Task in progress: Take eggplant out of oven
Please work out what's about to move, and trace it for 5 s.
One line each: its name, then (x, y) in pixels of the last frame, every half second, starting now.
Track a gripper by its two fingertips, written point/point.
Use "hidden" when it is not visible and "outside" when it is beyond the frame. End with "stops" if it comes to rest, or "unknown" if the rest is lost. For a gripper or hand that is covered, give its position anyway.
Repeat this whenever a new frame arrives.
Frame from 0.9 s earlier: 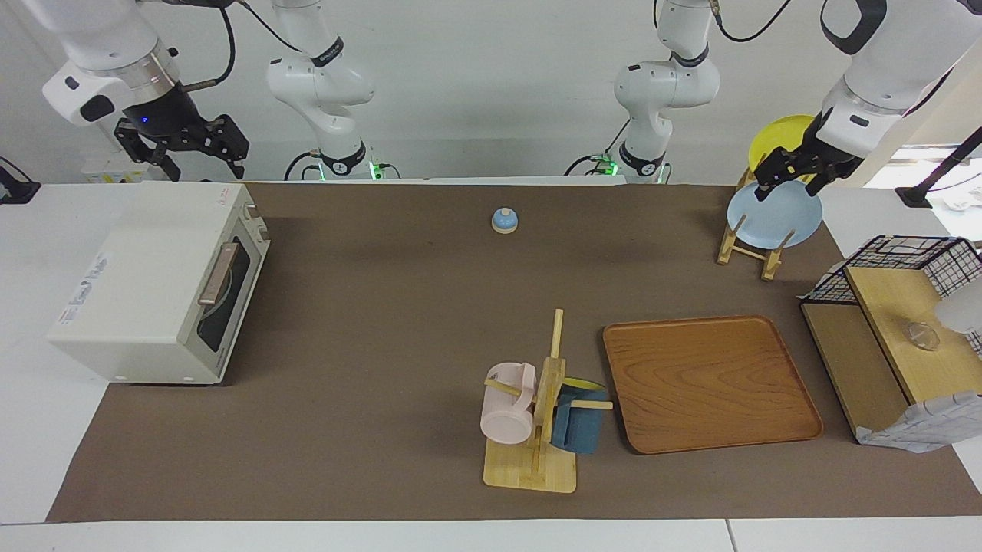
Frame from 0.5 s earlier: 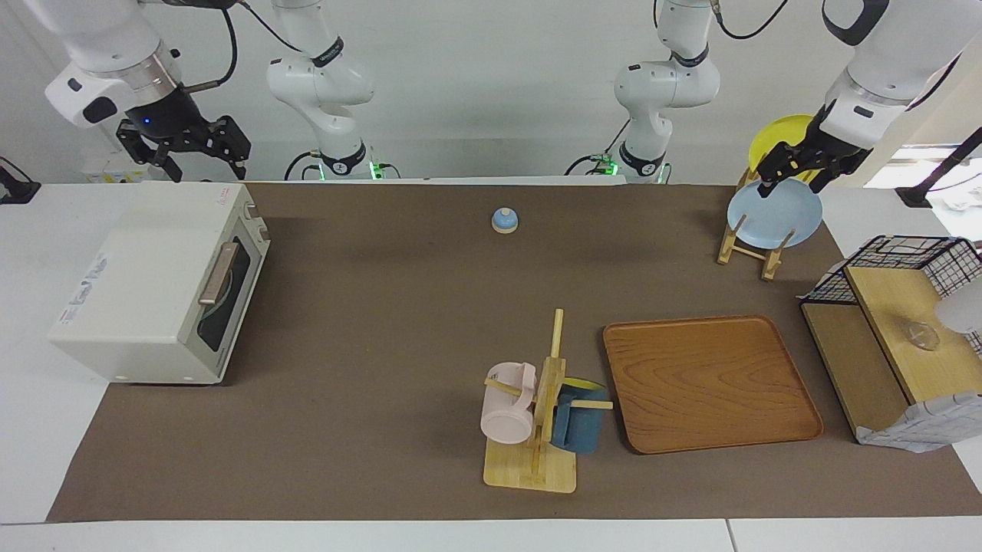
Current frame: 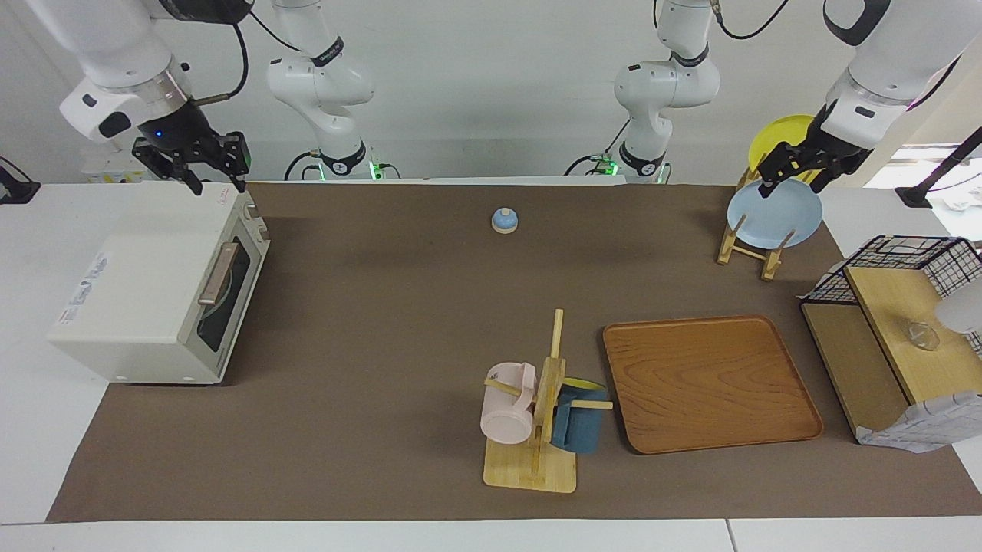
toaster oven door: (224, 294) (224, 294) (224, 294) (225, 294) (259, 302) (273, 311) stops
light green plate: hidden hidden hidden hidden (219, 287) (227, 288) (231, 291) (235, 293) (235, 293) (297, 287) (407, 266)
dark eggplant: hidden hidden hidden hidden (201, 291) (211, 291) (219, 291) (219, 296) (219, 296) (278, 291) (389, 270)
robot's right gripper: (202, 198)/(241, 195) (239, 250)/(240, 250) (226, 263)/(227, 263) (225, 266)/(225, 266) (297, 296)/(298, 296) (321, 319)/(321, 319) (339, 313)/(355, 311) (266, 290)/(296, 290) (263, 296)/(287, 294) (292, 296)/(294, 295) (445, 263)/(446, 263)

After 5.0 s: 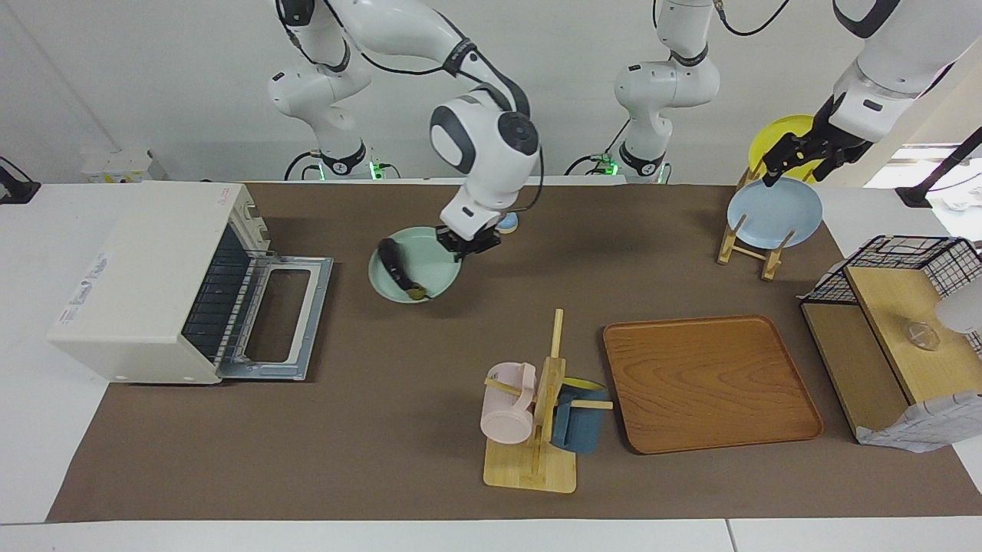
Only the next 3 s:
toaster oven door: (278, 317) (278, 317) (278, 317) (278, 317) (278, 317) (275, 315) (241, 301)
light green plate: (414, 264) (481, 273) (493, 274) stops
dark eggplant: (397, 268) (465, 275) (477, 276) (477, 276) (477, 276) (481, 276) (587, 316)
robot's left gripper: (770, 183)/(817, 177) (766, 173)/(811, 166) (688, 206)/(727, 195) (521, 259)/(554, 248) (468, 278)/(500, 268) (472, 279)/(485, 274) (567, 312)/(581, 307)
robot's right gripper: (450, 262)/(452, 262) (532, 268)/(535, 268) (483, 271)/(496, 273) (347, 311)/(348, 311) (328, 311)/(328, 311) (323, 309)/(323, 309) (260, 280)/(263, 279)

